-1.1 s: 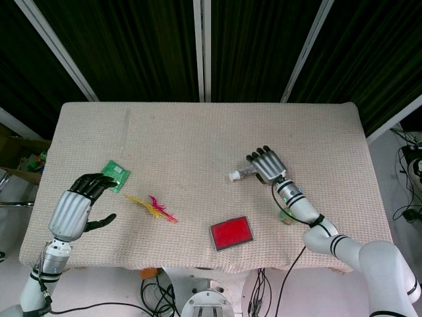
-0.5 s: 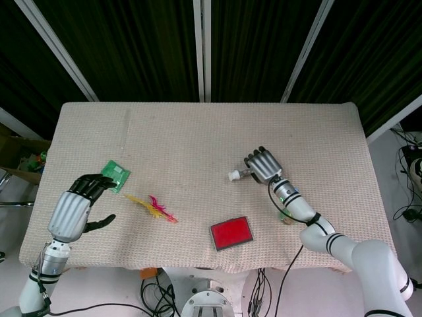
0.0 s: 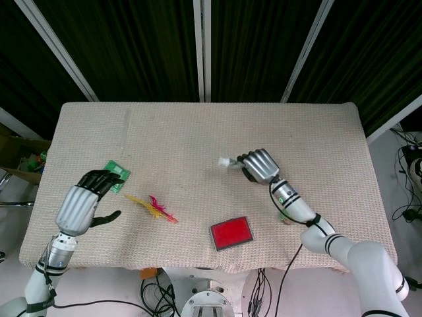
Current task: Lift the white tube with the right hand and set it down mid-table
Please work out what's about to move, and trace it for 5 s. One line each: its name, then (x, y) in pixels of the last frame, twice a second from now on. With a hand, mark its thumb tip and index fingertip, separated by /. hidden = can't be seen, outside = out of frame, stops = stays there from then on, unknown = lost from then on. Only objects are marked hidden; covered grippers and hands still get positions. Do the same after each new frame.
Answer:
white tube with flip cap: (241, 164) (220, 170) (207, 176) (205, 179) (205, 180) (205, 181) (205, 180) (205, 178) (206, 176) (209, 174) (214, 173)
left robot hand: (121, 212)/(124, 182) (147, 200)/(157, 171) (171, 189)/(185, 167) (177, 182)/(189, 170) (178, 182)/(189, 170) (178, 181)/(187, 171) (177, 181)/(184, 170) (175, 181)/(181, 170) (173, 182)/(178, 171) (172, 184)/(178, 172) (164, 185)/(173, 168)
right robot hand: (243, 169)/(238, 158) (220, 173)/(216, 163) (204, 179)/(200, 169) (200, 182)/(196, 172) (200, 183)/(195, 173) (200, 184)/(196, 174) (200, 184)/(196, 173) (201, 182)/(197, 172) (203, 180)/(199, 169) (206, 178)/(202, 167) (217, 175)/(210, 165)

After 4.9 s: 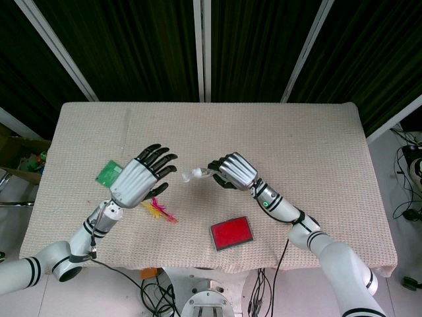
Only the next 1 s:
white tube with flip cap: (212, 173) (223, 174) (225, 176)
left robot hand: (167, 184)/(176, 169) (151, 186)/(159, 166) (118, 184)/(123, 163)
right robot hand: (214, 175)/(208, 166) (228, 173)/(216, 160) (258, 172)/(245, 145)

